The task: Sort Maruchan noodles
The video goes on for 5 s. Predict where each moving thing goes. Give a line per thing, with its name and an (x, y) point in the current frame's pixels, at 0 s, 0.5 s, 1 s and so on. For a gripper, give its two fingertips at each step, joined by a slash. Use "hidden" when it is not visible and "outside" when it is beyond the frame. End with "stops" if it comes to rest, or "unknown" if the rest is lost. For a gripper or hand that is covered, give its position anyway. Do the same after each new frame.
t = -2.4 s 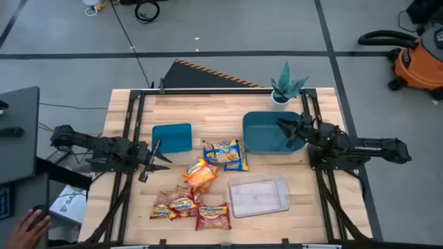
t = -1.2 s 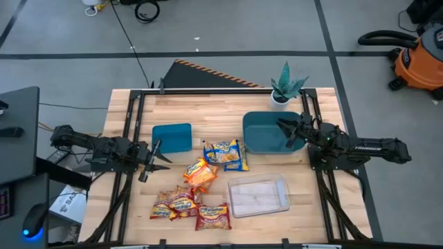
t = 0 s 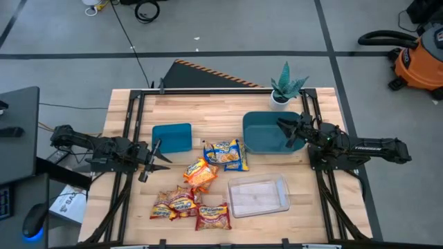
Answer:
robot's left gripper: (172, 163)/(170, 168) (171, 161)/(169, 167) (169, 159)/(167, 164) (165, 155)/(162, 161) (166, 130)/(167, 135) (167, 133)/(168, 138) (169, 134)/(169, 139) (170, 133)/(171, 138) stops
robot's right gripper: (276, 121)/(278, 118) (276, 121)/(278, 118) (276, 120)/(278, 118) (277, 123)/(277, 119) (274, 123)/(274, 118) (250, 118)/(252, 114) (238, 134)/(239, 129) (237, 159)/(235, 149) (241, 161)/(238, 154) (241, 163)/(238, 158) (240, 161)/(239, 159)

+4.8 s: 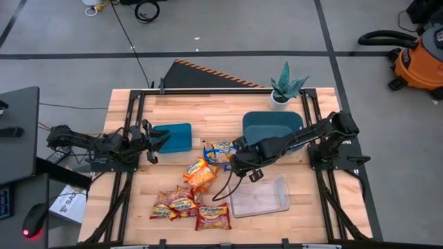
blue noodle packet: (222, 152) (222, 152) (224, 146) (244, 131) (264, 127) (264, 132) (265, 137) (265, 142) stops
robot's right gripper: (241, 162)/(238, 158) (239, 159)/(239, 158) (235, 143)/(235, 143) (244, 118)/(244, 118) (265, 117)/(265, 117) (265, 140)/(265, 136) (246, 141)/(246, 134) (229, 160)/(228, 154) (227, 174)/(223, 167) stops

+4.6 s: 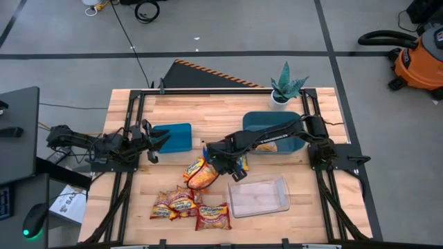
blue noodle packet: (236, 157) (236, 157) (234, 154) (233, 145) (243, 138) (259, 134) (255, 137) stops
robot's right gripper: (227, 172)/(223, 166) (227, 172)/(223, 168) (225, 167)/(225, 167) (219, 144)/(219, 144) (238, 122)/(237, 122) (255, 129)/(255, 129) (243, 135)/(243, 132) (239, 129)/(239, 121) (214, 147)/(214, 140) (201, 146)/(201, 139) (203, 144)/(202, 138)

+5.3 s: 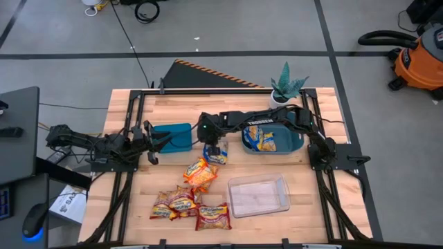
blue noodle packet: (215, 153) (216, 149) (217, 135) (221, 134) (232, 127) (258, 127) (281, 129) (280, 132) (280, 136) stops
robot's left gripper: (171, 132)/(172, 137) (171, 132)/(172, 136) (171, 131)/(172, 136) (171, 131)/(172, 136) (171, 131)/(172, 136) (171, 131)/(172, 136) (171, 131)/(172, 136) (170, 129)/(171, 134) (174, 140)/(174, 145) (187, 148)/(187, 153) (190, 159)/(192, 163)
robot's right gripper: (204, 142)/(204, 141) (206, 137)/(206, 137) (210, 128)/(210, 128) (216, 127)/(216, 127) (227, 119)/(227, 119) (259, 115)/(260, 115) (282, 124)/(282, 123) (277, 131)/(277, 130) (258, 120)/(259, 115) (250, 112)/(252, 106) (248, 123)/(249, 118)

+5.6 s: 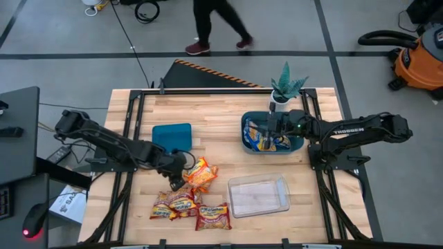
orange noodle packet: (199, 172) (199, 172) (199, 172) (199, 172) (198, 169) (194, 154) (184, 143) (172, 133) (175, 135) stops
robot's left gripper: (180, 174)/(182, 178) (179, 173)/(181, 177) (182, 172)/(185, 180) (184, 170)/(186, 175) (187, 168)/(187, 169) (192, 148)/(192, 148) (181, 131)/(181, 131) (175, 125)/(175, 125) (176, 128)/(176, 128) (170, 132)/(171, 133) (161, 128)/(165, 134)

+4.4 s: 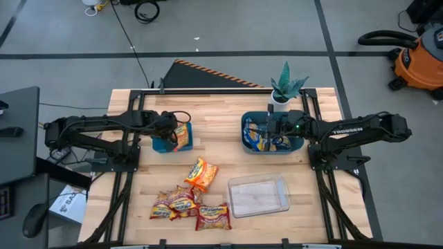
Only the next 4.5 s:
orange noodle packet: (201, 175) (201, 175) (201, 175) (201, 175) (201, 175) (201, 175) (201, 175) (201, 175) (196, 167) (194, 164)
robot's left gripper: (171, 133)/(171, 133) (162, 130)/(165, 136) (176, 126)/(180, 131) (167, 131)/(170, 136) (167, 133)/(170, 138) (185, 141)/(187, 146) (189, 174)/(192, 179) (193, 172)/(197, 178) (190, 163)/(192, 170) (176, 164)/(179, 170)

